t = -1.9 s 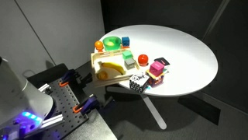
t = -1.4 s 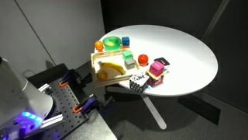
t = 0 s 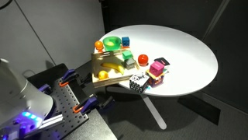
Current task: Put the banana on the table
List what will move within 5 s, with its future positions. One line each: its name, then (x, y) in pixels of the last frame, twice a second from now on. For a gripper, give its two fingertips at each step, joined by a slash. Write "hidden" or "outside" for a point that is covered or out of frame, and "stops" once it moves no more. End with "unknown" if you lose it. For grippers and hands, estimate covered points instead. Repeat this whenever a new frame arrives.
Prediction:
gripper: (105, 8)/(102, 3) (109, 20)/(106, 16) (112, 28)/(108, 23) (112, 29)/(108, 24) (111, 34)/(107, 29) (111, 38)/(109, 33) (112, 42)/(111, 35) (113, 47)/(112, 40) (114, 53)/(112, 46) (115, 57)/(114, 49) (115, 62)/(115, 54)

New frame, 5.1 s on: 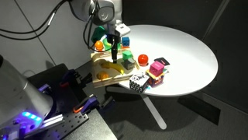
yellow banana: (114, 67) (114, 67) (114, 67) (114, 67) (114, 67) (114, 67) (116, 66) (115, 60) (115, 53) (116, 46) (118, 40)
gripper: (114, 63)/(115, 55) (112, 67)/(113, 59) (114, 68)/(114, 60) (115, 68)/(115, 61) (115, 69)/(116, 62) (116, 69)/(116, 64) (117, 68)/(116, 65) (116, 62)/(116, 59) (115, 54)/(116, 52) (117, 49)/(116, 46) (119, 42)/(119, 40)

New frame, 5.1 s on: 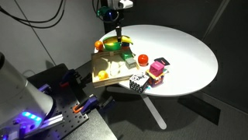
yellow banana: (118, 40) (120, 39) (124, 38) (129, 38) (135, 39) (139, 41) (141, 44) (144, 49) (150, 49) (155, 47) (155, 47)
gripper: (119, 42)/(119, 40) (122, 41)/(121, 39) (124, 39)/(124, 38) (129, 40)/(129, 39) (137, 41)/(137, 39) (140, 43)/(140, 41) (143, 46)/(143, 44) (143, 49)/(143, 46) (142, 48)/(142, 44) (138, 45)/(137, 41) (131, 42)/(130, 39)

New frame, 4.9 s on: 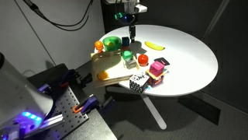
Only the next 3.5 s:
gripper: (133, 43)/(132, 39) (127, 40)/(124, 38) (122, 37)/(117, 36) (118, 31)/(112, 30) (115, 25)/(108, 23) (113, 17)/(106, 14) (110, 11)/(102, 8) (103, 8)/(96, 7)

